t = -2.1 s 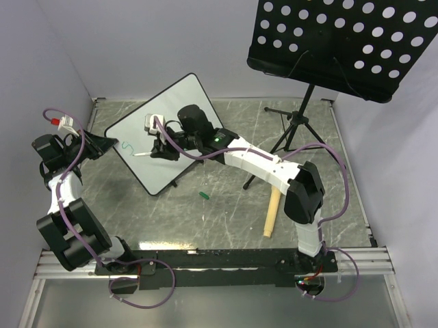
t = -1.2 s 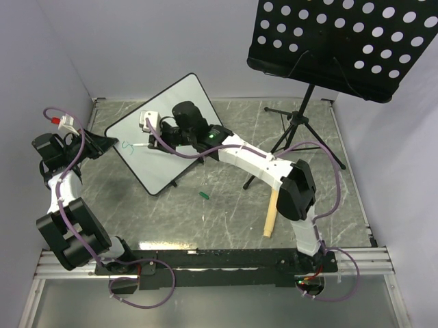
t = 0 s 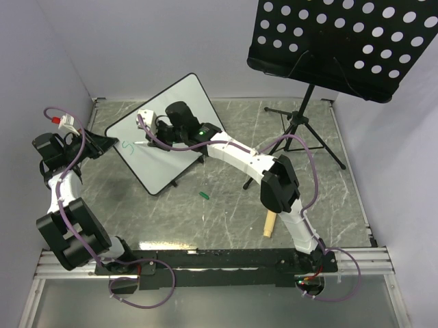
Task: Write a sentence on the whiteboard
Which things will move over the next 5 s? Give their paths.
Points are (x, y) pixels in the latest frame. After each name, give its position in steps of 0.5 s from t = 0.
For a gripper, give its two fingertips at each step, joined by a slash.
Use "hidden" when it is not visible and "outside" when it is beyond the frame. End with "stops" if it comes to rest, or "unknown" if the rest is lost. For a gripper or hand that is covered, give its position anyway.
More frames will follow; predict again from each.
white marker with green end: (151, 143) (150, 143) (150, 143) (150, 144) (152, 149) (153, 148) (153, 142) (152, 139) (155, 140) (183, 159) (217, 185)
robot's left gripper: (116, 140)/(117, 139) (116, 140)/(118, 139) (117, 140)/(118, 139) (117, 140)/(118, 139) (116, 140)/(117, 139) (116, 139)/(117, 139) (116, 139)/(118, 139) (114, 143)/(122, 138) (91, 138)/(104, 129) (104, 124)/(115, 115) (159, 145)/(169, 158)
robot's right gripper: (148, 145)/(149, 143) (148, 143)/(148, 141) (148, 143)/(148, 141) (148, 145)/(149, 143) (153, 154)/(153, 152) (153, 151)/(153, 149) (153, 144)/(154, 142) (152, 143)/(153, 141) (155, 143)/(156, 141) (188, 155)/(188, 153) (225, 195)/(224, 193)

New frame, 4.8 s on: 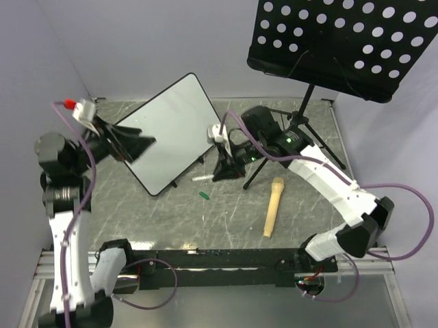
white marker with green end: (211, 176) (228, 201) (231, 206) (231, 204) (232, 202) (233, 199) (233, 195) (229, 178) (223, 147) (218, 131) (221, 129)
robot's left gripper: (140, 129)/(153, 136) (201, 178)/(207, 191) (225, 190)/(232, 203) (223, 186)/(228, 203) (227, 194)/(230, 207) (225, 197)/(228, 210) (226, 202)/(226, 203) (217, 195)/(217, 195) (213, 161)/(213, 161) (216, 149)/(216, 149) (220, 149)/(220, 150)
robot's right gripper: (213, 180)/(213, 178) (231, 203)/(230, 200) (234, 208)/(233, 205) (234, 206)/(233, 204) (234, 204)/(234, 202) (233, 202)/(233, 200) (232, 200)/(231, 198) (235, 190)/(229, 168) (227, 155)/(221, 141) (223, 153)/(215, 136) (210, 146)/(206, 137)

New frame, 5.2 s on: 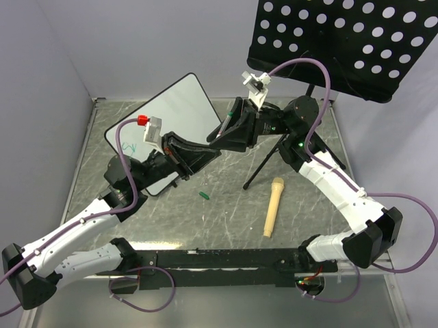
white marker with green end: (223, 128) (223, 129) (219, 127) (218, 131) (222, 147) (224, 155) (224, 157) stops
robot's left gripper: (220, 149)/(220, 149) (221, 148)/(221, 149) (206, 145)/(215, 163) (161, 132)/(179, 141) (141, 132)/(161, 128) (118, 148)/(138, 138) (98, 145)/(116, 135) (109, 148)/(122, 140) (114, 145)/(123, 141) (118, 139)/(121, 138) (122, 134)/(122, 134)
robot's right gripper: (209, 145)/(206, 139) (208, 143)/(207, 142) (206, 135)/(206, 133) (206, 131)/(206, 130) (216, 157)/(217, 155) (216, 158)/(217, 157) (216, 162)/(217, 160) (216, 163)/(216, 162) stops

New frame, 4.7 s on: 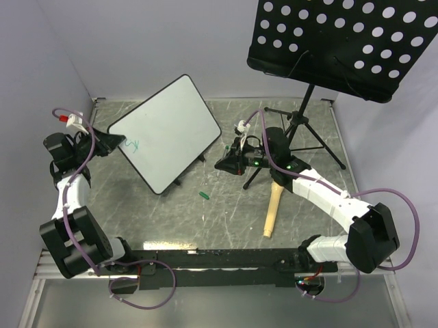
black-framed whiteboard: (167, 133) (167, 130) (162, 126) (163, 123) (177, 139) (184, 149) (186, 152) (188, 151) stops
white marker with green end: (223, 159) (223, 159) (224, 158) (226, 157) (228, 156) (213, 146) (187, 143) (174, 146) (171, 147) stops
robot's left gripper: (122, 137)/(122, 137) (122, 134)/(122, 134) (122, 130)/(122, 130) (117, 120)/(117, 120) (133, 135)/(133, 135) (140, 152)/(140, 152) (140, 153)/(140, 153) (142, 152)/(143, 152) (145, 150)/(145, 150) stops
robot's right gripper: (215, 165)/(216, 164) (215, 166)/(216, 164) (216, 165)/(216, 164) (217, 164)/(218, 162) (221, 161)/(221, 159) (215, 160)/(215, 159) (174, 148)/(175, 147) (164, 148)/(164, 146) (160, 150)/(160, 148) stops

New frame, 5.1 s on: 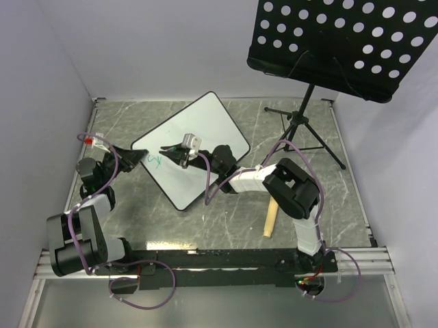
robot's right gripper: (159, 150)/(160, 148) (163, 148)/(163, 146) (162, 149)/(162, 148) (159, 151)/(160, 149) (158, 150)/(159, 148) (160, 147)/(160, 146) (163, 152)/(164, 151) (164, 153)/(165, 151) (164, 146)/(165, 144) (167, 149)/(168, 147) (168, 150)/(169, 148)

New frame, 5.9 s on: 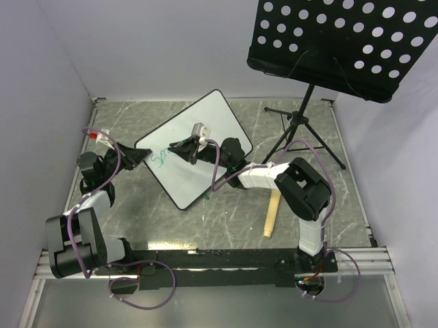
white marker with green end: (176, 146) (173, 148) (173, 148) (174, 148) (175, 147) (177, 141) (179, 138) (180, 138) (182, 142) stops
robot's right gripper: (168, 148)/(168, 146) (165, 150)/(166, 148) (165, 150)/(166, 148) (166, 149)/(167, 147) (166, 147)/(166, 145) (168, 141)/(168, 139) (171, 140)/(172, 139) (172, 138)/(173, 137) (174, 143)/(175, 141) stops

